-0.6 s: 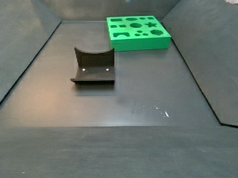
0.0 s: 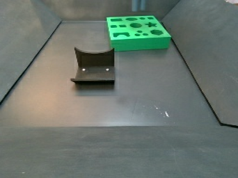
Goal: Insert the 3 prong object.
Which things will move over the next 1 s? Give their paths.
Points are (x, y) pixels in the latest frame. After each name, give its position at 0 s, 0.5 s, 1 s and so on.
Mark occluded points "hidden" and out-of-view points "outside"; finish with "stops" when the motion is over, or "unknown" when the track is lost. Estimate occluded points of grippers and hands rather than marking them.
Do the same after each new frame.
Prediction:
blue three-prong object: (138, 5) (139, 14) (144, 16)

